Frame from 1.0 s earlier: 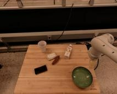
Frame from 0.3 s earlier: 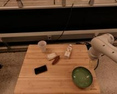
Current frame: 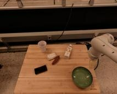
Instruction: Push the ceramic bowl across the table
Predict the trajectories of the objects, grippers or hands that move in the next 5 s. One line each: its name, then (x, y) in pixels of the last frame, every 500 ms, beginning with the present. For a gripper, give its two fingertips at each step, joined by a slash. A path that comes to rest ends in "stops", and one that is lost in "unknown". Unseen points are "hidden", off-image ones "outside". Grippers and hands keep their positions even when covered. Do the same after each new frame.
robot's right gripper: (90, 68)/(87, 55) (90, 68)/(87, 55) (91, 71)/(88, 58) (91, 74)/(88, 60) (91, 75)/(88, 61) (91, 77)/(88, 63) (91, 77)/(88, 67) (89, 76)/(89, 73) (88, 77)/(87, 75) (85, 77)/(84, 76) (81, 77)/(81, 75)

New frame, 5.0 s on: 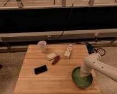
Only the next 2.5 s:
green ceramic bowl: (82, 77) (82, 77) (82, 77) (79, 76) (75, 73) (73, 72)
robot's right gripper: (81, 77)/(81, 75) (78, 75)/(78, 74) (75, 75)/(74, 73) (70, 73)/(70, 72) (68, 71)/(67, 70) (67, 71)/(66, 70)

